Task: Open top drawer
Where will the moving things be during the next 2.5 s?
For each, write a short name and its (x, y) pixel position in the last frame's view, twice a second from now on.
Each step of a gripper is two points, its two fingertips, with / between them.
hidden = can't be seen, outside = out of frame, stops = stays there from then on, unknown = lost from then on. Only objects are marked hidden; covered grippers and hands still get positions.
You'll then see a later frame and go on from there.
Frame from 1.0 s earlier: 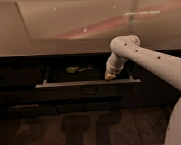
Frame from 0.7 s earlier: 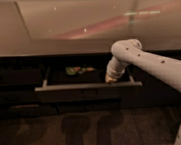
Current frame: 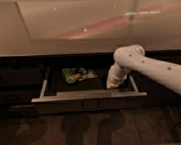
dark drawer with black handle: (89, 89) (90, 94) (90, 100) (90, 102) stops
green chip bag: (78, 74) (78, 79) (79, 84) stops
robot gripper: (110, 89)/(109, 87) (113, 99)/(112, 97) (115, 106)/(113, 103) (115, 107)/(113, 104) (115, 107)/(113, 104) (115, 110)/(111, 97)

